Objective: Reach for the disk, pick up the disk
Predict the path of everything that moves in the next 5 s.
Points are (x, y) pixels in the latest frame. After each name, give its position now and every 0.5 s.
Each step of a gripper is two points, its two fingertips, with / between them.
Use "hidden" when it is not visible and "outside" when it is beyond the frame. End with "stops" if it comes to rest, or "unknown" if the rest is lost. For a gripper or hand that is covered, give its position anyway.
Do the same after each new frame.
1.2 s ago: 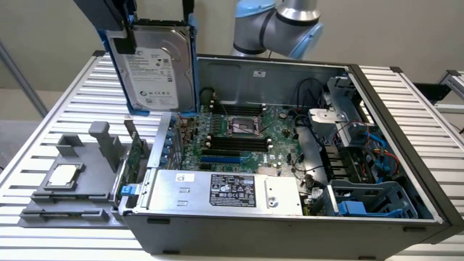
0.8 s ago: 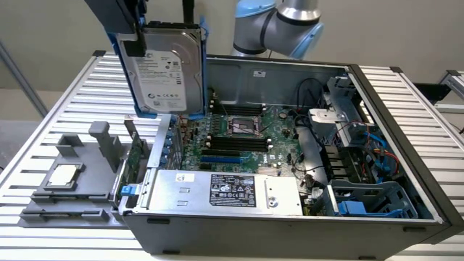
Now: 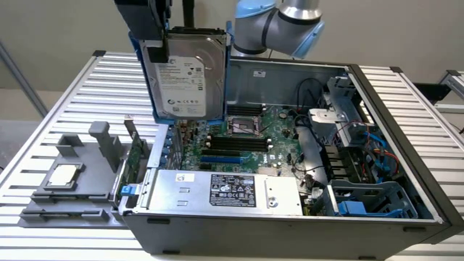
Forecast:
hard disk in blue caddy: (185, 73) (200, 77) (215, 80) (231, 84) (245, 88) (261, 91) (277, 95) (293, 99) (310, 104) (327, 108) (344, 112)
black robot gripper: (159, 62)/(162, 51) (174, 65)/(177, 54) (190, 69)/(191, 57) (207, 72)/(207, 61) (223, 76)/(223, 65) (240, 80)/(239, 68) (258, 84)/(257, 72) (276, 89)/(274, 76) (295, 94)/(292, 81) (314, 99)/(310, 86) (334, 105)/(329, 91)

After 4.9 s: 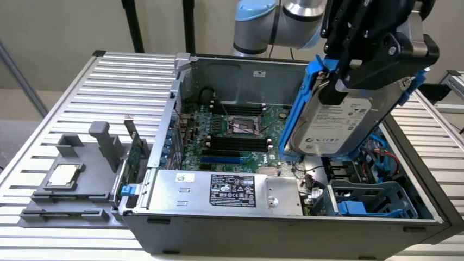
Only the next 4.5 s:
hard disk in blue caddy: (340, 111) (356, 116) (371, 121) (386, 127) (395, 129) (402, 131) (410, 132) (417, 133) stops
black robot gripper: (329, 103)/(325, 89) (347, 110)/(342, 96) (364, 117)/(358, 103) (383, 125)/(376, 110) (395, 127)/(388, 112) (405, 128)/(397, 112) (415, 128)/(407, 113) (425, 129)/(417, 114) (431, 130)/(422, 115) (429, 130)/(421, 115)

